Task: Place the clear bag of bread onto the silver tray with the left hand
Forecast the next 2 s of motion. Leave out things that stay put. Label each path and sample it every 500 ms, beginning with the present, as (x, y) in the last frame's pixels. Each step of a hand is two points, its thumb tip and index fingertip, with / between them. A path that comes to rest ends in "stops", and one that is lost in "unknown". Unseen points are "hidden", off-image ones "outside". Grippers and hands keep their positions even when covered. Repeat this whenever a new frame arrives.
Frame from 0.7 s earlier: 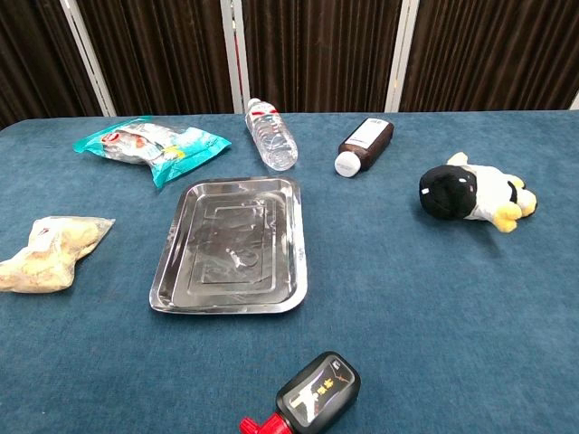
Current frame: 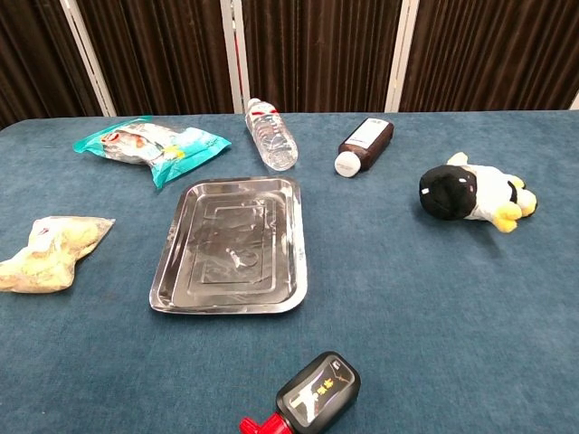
clear bag of bread: (52, 254) (52, 250) (50, 206) (99, 165) (195, 229)
left robot hand: outside (18, 243)/(37, 198) (49, 221)/(57, 171) (108, 176)/(100, 123) (153, 203)/(167, 119)

